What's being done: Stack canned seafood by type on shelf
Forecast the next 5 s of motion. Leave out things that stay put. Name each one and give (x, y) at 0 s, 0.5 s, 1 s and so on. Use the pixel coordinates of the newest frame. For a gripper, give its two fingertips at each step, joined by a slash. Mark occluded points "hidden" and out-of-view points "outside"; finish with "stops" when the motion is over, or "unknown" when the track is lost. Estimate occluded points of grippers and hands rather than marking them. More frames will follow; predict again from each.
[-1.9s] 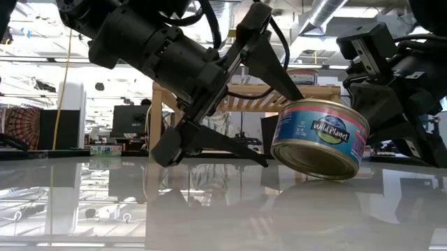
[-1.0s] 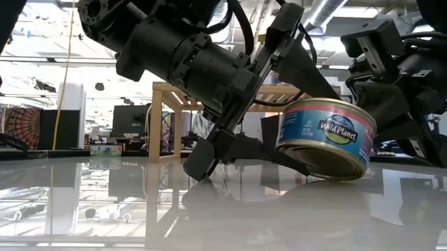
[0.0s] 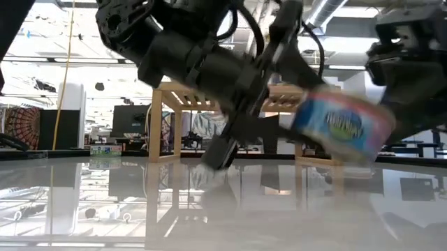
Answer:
blue and pink Wild Planet can: (343, 127) (303, 33) (246, 5) (251, 52) (256, 75) (254, 76) (252, 77) (249, 77) (245, 77) (239, 75) (239, 75)
left gripper: (323, 147)/(333, 91) (289, 51)/(298, 9) (239, 15)/(251, 0) (242, 57)/(257, 46) (242, 76)/(262, 67) (241, 77)/(260, 68) (239, 78)/(258, 69) (237, 78)/(257, 68) (236, 76)/(258, 64) (245, 64)/(258, 47) (244, 46)/(260, 35)
right gripper: (370, 125)/(384, 145) (369, 122)/(379, 134) (339, 120)/(351, 128) (314, 116)/(325, 128) (316, 117)/(327, 130) stops

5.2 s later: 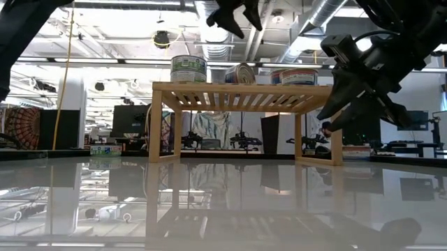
blue and pink Wild Planet can: (240, 75) (240, 75) (240, 75) (240, 75) (241, 75) (244, 60) hidden hidden hidden (276, 51) (287, 68)
left gripper: (243, 38)/(261, 30) (238, 54)/(258, 49) (232, 68)/(254, 65) (229, 73)/(249, 71) (231, 74)/(247, 75) (233, 56)/(249, 53) outside outside outside (259, 58)/(270, 35) (261, 62)/(273, 35)
right gripper: (318, 119)/(328, 130) (318, 118)/(327, 130) (318, 117)/(326, 130) (318, 117)/(328, 130) (318, 117)/(328, 130) (326, 124)/(337, 135) (368, 138)/(379, 145) (410, 150)/(420, 153) (421, 150)/(431, 153) (432, 150)/(442, 153) (437, 151)/(446, 153)

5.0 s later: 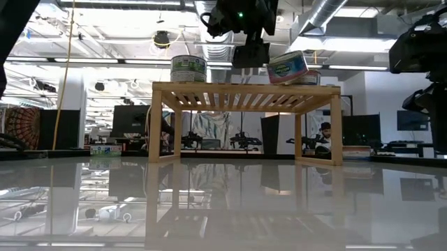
blue and pink Wild Planet can: (287, 68) (326, 143) (373, 141) (409, 140) (420, 139) stops
left gripper: (261, 62)/(273, 35) (231, 32)/(261, 31) (210, 69)/(242, 61) (184, 112)/(212, 107) (194, 135)/(214, 135) (202, 133)/(229, 125) (162, 127)/(181, 119) (110, 116)/(122, 113) (48, 95)/(74, 104) (33, 90)/(62, 105) (32, 91)/(61, 105)
right gripper: (437, 151)/(446, 153) (443, 149)/(446, 151) outside outside outside outside outside outside (361, 32)/(417, 53) (372, 64)/(430, 70) (377, 95)/(440, 97)

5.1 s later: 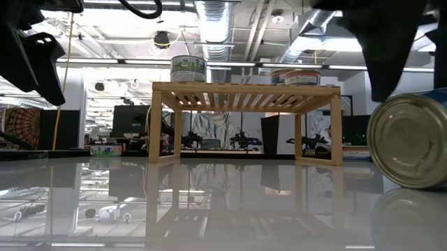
blue and pink Wild Planet can: (422, 139) (367, 98) (313, 57) (265, 29) (255, 52) (254, 70) (251, 73) (251, 73) (252, 78) stops
left gripper: (32, 91)/(61, 105) (39, 91)/(66, 104) (45, 90)/(70, 102) (53, 93)/(75, 102) (73, 106)/(87, 107) (88, 112)/(97, 109) (88, 112)/(98, 109) (87, 112)/(96, 110) (86, 113)/(95, 110) (88, 105)/(102, 98) (118, 62)/(142, 32)
right gripper: (378, 102)/(441, 102) (338, 68)/(388, 68) (298, 35)/(334, 33) (263, 16)/(285, 12) (257, 53)/(268, 42) (256, 77)/(264, 63) (260, 82)/(256, 63) (252, 66)/(260, 56) (255, 69)/(263, 61) (273, 30)/(294, 27) (337, 21)/(359, 29)

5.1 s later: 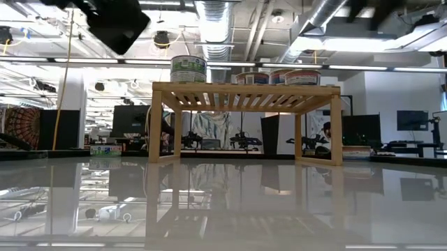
left gripper: (124, 53)/(149, 19) (138, 54)/(166, 25) (185, 37)/(191, 31) (185, 32)/(189, 27) (178, 23)/(182, 19) (177, 22)/(181, 18) (174, 19)/(178, 15) (165, 16)/(170, 11) (157, 12)/(162, 8) (152, 12)/(157, 8) (152, 18)/(157, 14)
right gripper: (350, 20)/(372, 30) (429, 73)/(446, 75) (400, 85)/(408, 88) (375, 96)/(380, 99) (350, 111)/(354, 113) (340, 121)/(347, 122) (347, 142)/(358, 141) (349, 125)/(357, 123) (350, 108)/(356, 104) (346, 89)/(350, 85) (332, 67)/(337, 65)

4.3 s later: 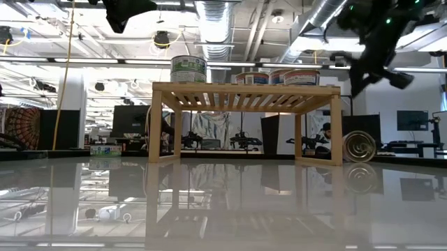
red and dark blue can: (284, 77) (284, 77) (284, 77) (284, 77) (284, 77) (284, 77) (284, 78) (286, 82) (279, 78) (274, 75) (274, 75)
left gripper: (152, 10)/(157, 6) (152, 16)/(157, 11) (152, 22)/(157, 17) (152, 27)/(156, 22) (152, 28)/(156, 23) (152, 29)/(156, 24) (151, 30)/(156, 26) (151, 32)/(155, 28) stops
right gripper: (351, 98)/(355, 93) (338, 76)/(342, 73) (324, 54)/(329, 53) (316, 41)/(320, 41) (328, 66)/(333, 66) (341, 91)/(345, 91) (351, 113)/(356, 112) (355, 118)/(360, 116) (348, 104)/(353, 102) (343, 87)/(350, 85) (349, 64)/(363, 64)

